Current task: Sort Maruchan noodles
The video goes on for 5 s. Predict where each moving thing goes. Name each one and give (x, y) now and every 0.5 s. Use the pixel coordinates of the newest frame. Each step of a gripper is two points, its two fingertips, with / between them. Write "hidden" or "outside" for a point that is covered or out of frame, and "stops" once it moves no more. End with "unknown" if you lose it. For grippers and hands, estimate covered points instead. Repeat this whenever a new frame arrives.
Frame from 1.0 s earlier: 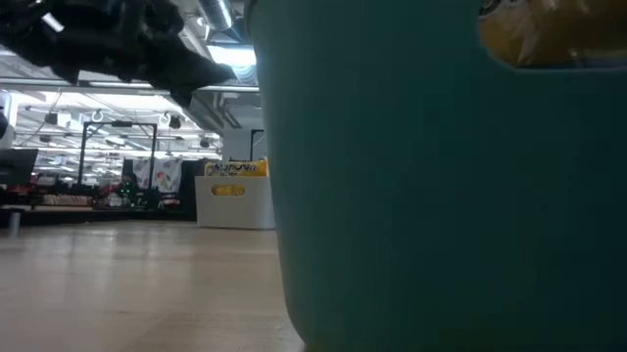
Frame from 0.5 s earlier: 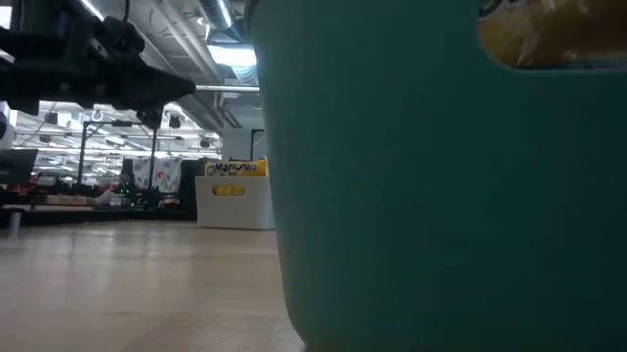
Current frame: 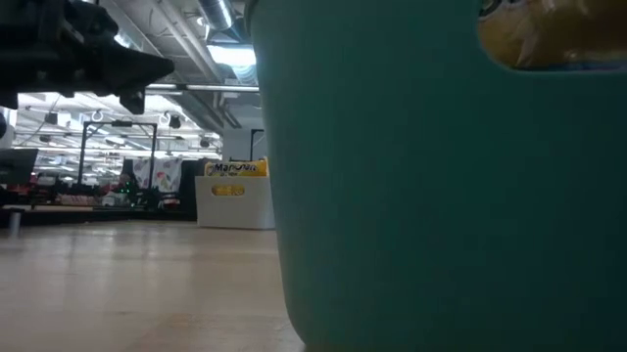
black robot gripper: (173, 65)/(173, 68) (167, 73)/(167, 77) (171, 79)/(171, 83) stops

